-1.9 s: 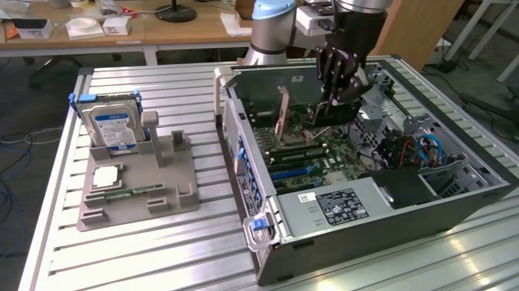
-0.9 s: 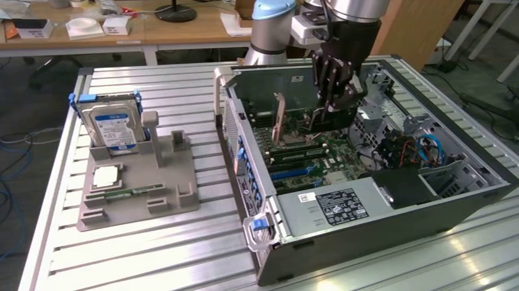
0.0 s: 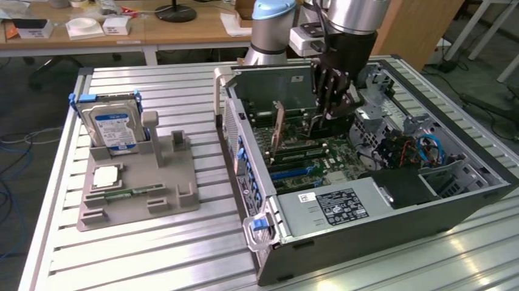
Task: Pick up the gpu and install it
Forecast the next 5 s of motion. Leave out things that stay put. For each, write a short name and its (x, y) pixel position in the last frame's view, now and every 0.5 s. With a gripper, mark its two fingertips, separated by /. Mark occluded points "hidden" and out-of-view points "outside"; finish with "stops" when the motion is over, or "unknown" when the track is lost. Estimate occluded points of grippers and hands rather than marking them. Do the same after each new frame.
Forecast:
black graphics card: (314, 128) (311, 132) (309, 136) (309, 140) (307, 143) (304, 147) (302, 151) (299, 154) (297, 156) stops
gripper: (319, 122)/(324, 128) (316, 126)/(320, 132) (315, 130)/(319, 136) (315, 133)/(318, 139) (313, 137)/(316, 143) (309, 141)/(312, 147) (306, 144)/(310, 150) (303, 148)/(306, 153) (300, 151)/(303, 157) stops

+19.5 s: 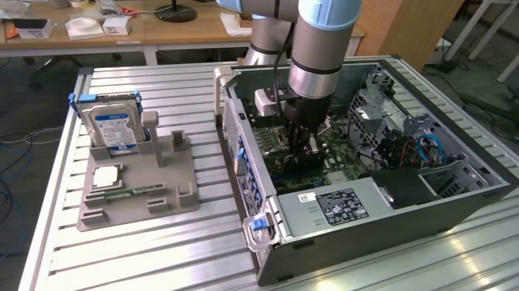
gripper: (292, 161)/(294, 167) (291, 161)/(294, 167) (291, 162)/(293, 168) (291, 162)/(293, 168) (291, 162)/(293, 168) (290, 160)/(294, 169) (291, 160)/(295, 168) (291, 158)/(295, 166) (293, 153)/(297, 162) (294, 150)/(299, 158) (296, 152)/(297, 156)

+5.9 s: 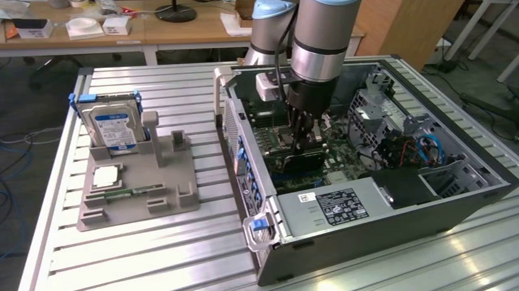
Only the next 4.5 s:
gripper: (296, 154)/(296, 154) (296, 154)/(296, 154) (287, 155)/(287, 155) (279, 157)/(279, 157) (278, 158)/(278, 158) (278, 159)/(278, 159) (277, 160)/(277, 160) (278, 159)/(278, 160) (279, 156)/(279, 156) (278, 155)/(278, 155)

